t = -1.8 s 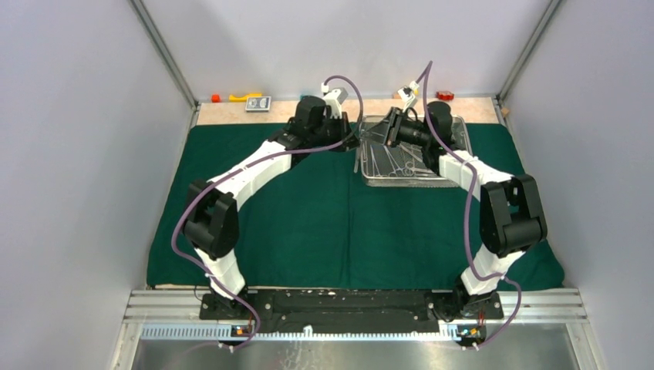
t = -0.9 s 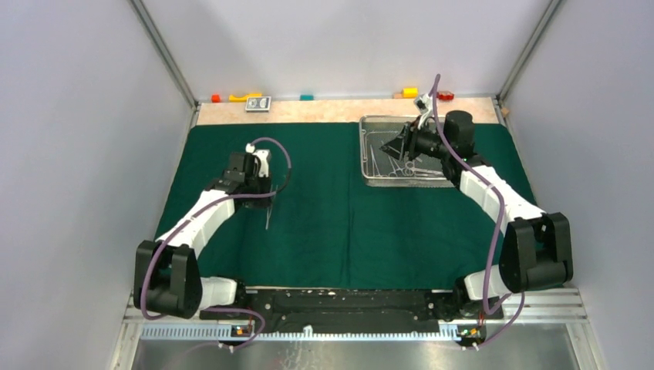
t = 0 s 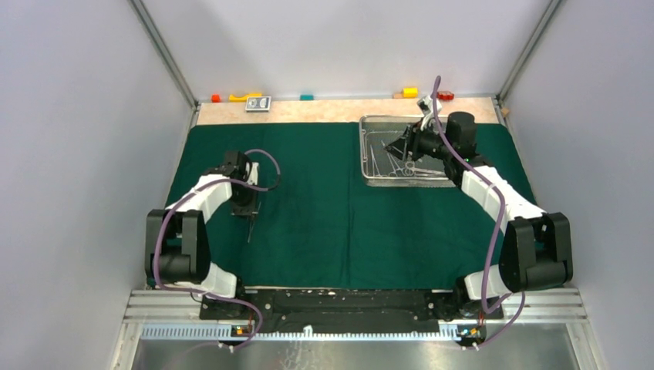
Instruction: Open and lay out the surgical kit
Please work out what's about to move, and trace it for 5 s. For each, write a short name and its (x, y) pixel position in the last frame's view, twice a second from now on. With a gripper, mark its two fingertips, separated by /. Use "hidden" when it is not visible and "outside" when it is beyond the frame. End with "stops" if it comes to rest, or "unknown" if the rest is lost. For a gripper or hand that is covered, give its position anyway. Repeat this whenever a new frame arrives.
robot's left gripper: (254, 220)/(254, 220) (254, 224)/(254, 224) (254, 224)/(257, 223) (243, 206)/(262, 206) (239, 182)/(265, 184) (241, 181)/(267, 184) (244, 179)/(270, 182) (250, 174)/(274, 177) (272, 163)/(294, 168) (286, 161)/(308, 168) (286, 161)/(308, 169)
robot's right gripper: (385, 146)/(393, 142) (387, 146)/(395, 142) (387, 146)/(396, 142) (394, 131)/(406, 127) (398, 138)/(408, 133) (401, 146)/(407, 142) (402, 146)/(403, 145) (402, 141)/(402, 140) (399, 122)/(400, 122) (399, 138)/(400, 138) (397, 147)/(406, 143)

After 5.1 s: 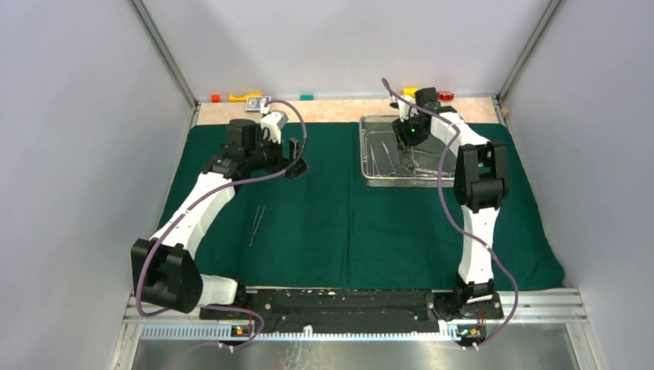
steel tweezers: (413, 155) (413, 155) (414, 154) (410, 145) (386, 132) (356, 139) (356, 139) (355, 141) (354, 142) (352, 150) (351, 161)
robot's left gripper: (286, 161)/(308, 168) (286, 161)/(308, 168) (285, 160)/(307, 168) (287, 159)/(308, 168) (318, 150)/(335, 156) (336, 138)/(348, 139) (341, 135)/(349, 136) (345, 132)/(351, 132) (351, 132)/(351, 132) (350, 142)/(350, 142) (350, 153)/(350, 153)
robot's right gripper: (399, 148)/(407, 144) (405, 152)/(408, 150) (407, 145)/(407, 144) (403, 131)/(404, 131) (374, 133)/(374, 133) (357, 142)/(357, 142) (355, 142)/(355, 142) (355, 142)/(356, 142) (355, 144)/(355, 144) (356, 166)/(364, 154) (355, 181)/(357, 171)

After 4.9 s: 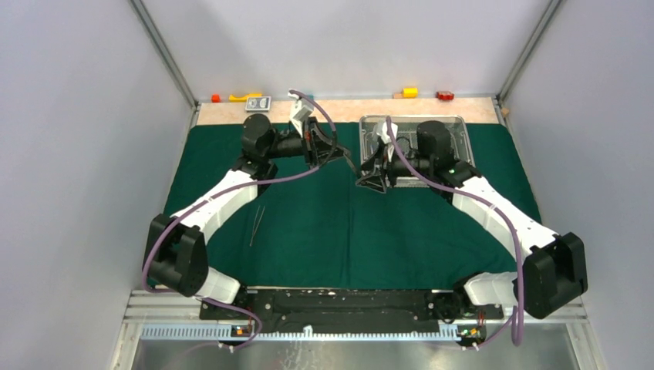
steel tweezers: (350, 163) (356, 152) (361, 142) (356, 142) (354, 142) (354, 142) (354, 143) (353, 144) (351, 158) (350, 165) (351, 160)
robot's left gripper: (350, 152)/(350, 152) (349, 150)/(349, 150) (327, 127)/(343, 134) (330, 124)/(344, 125) (337, 127)/(349, 127) (344, 130)/(353, 130) (352, 129)/(354, 129) (352, 132)/(353, 132) (350, 147)/(351, 148) (352, 158)/(352, 159) (342, 139)/(349, 148)
robot's right gripper: (355, 181)/(358, 170) (354, 177)/(354, 177) (361, 156)/(361, 156) (356, 156)/(356, 156) (357, 156)/(357, 156) (357, 155)/(357, 155) (357, 155)/(357, 155) (354, 157)/(357, 155) (348, 172)/(357, 159) (346, 176)/(346, 176) (348, 167)/(348, 167)

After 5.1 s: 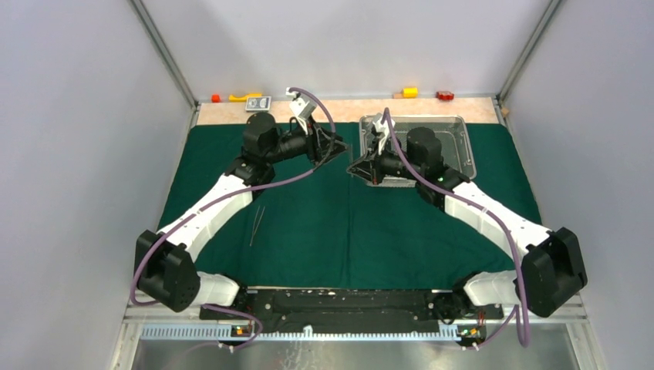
steel tweezers: (352, 158) (352, 157) (352, 157) (354, 156) (356, 155) (354, 154) (325, 185) (283, 220) (274, 227) (271, 228) (268, 227)
robot's left gripper: (342, 139)/(348, 147) (343, 139)/(348, 144) (347, 141)/(350, 144) (350, 140)/(353, 142) (355, 141)/(355, 141) (352, 139)/(352, 139) (326, 173)/(326, 173) (282, 208)/(282, 208) (276, 217)/(276, 217) (271, 217)/(271, 217) (269, 217)/(269, 217)
robot's right gripper: (348, 167)/(348, 167) (348, 166)/(348, 166) (349, 165)/(349, 165) (350, 164)/(350, 164) (353, 163)/(353, 163) (349, 168)/(355, 163) (365, 160)/(373, 151) (377, 157)/(385, 150) (377, 158)/(385, 152) (376, 163)/(384, 157) (376, 164)/(383, 158)

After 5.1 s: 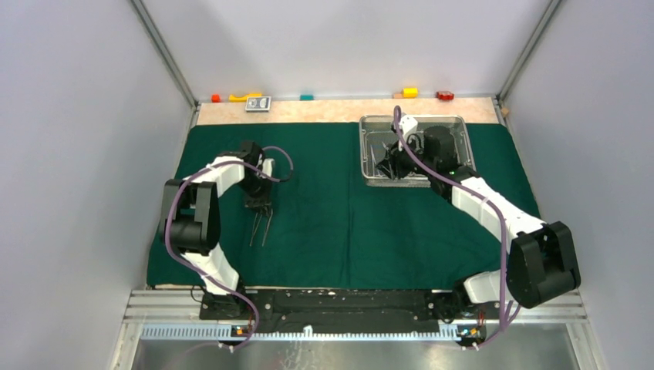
slim steel forceps: hidden hidden hidden (412, 159) (412, 159) (412, 158) (404, 144) (378, 134) (353, 150) stops
robot's left gripper: (269, 217)/(269, 217) (268, 217)/(270, 217) (261, 193)/(275, 194) (256, 170)/(278, 175) (261, 169)/(281, 174) (264, 168)/(284, 172) (274, 157)/(293, 163) (320, 136)/(335, 142) (338, 134)/(346, 135) stops
robot's right gripper: (376, 164)/(384, 158) (376, 164)/(383, 158) (382, 150)/(392, 144) (399, 150)/(409, 146) (400, 151)/(404, 149) (401, 149)/(401, 149) (401, 127)/(401, 127) (365, 133)/(365, 133) (347, 140)/(347, 140) stops

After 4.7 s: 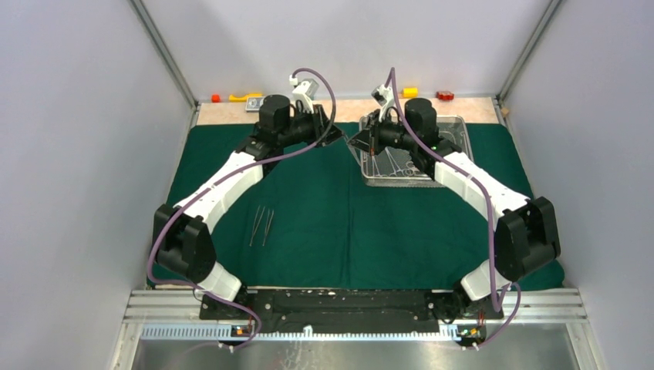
slim steel forceps: (353, 150) (353, 150) (353, 150) (353, 150) (332, 169) (310, 191) (285, 218) (278, 225) stops
robot's left gripper: (340, 133)/(344, 133) (339, 139)/(344, 140) (340, 138)/(344, 138) (346, 135)/(347, 135) (342, 142)/(342, 142) (305, 194)/(305, 194) (283, 214)/(283, 214) (282, 218)/(282, 218) (280, 220)/(281, 220) (279, 219)/(281, 220) (275, 213)/(281, 214)
robot's right gripper: (347, 141)/(347, 141) (347, 141)/(347, 141) (347, 141)/(347, 141) (348, 141)/(348, 141) (346, 146)/(352, 141) (366, 150)/(373, 145) (371, 150)/(379, 144) stops

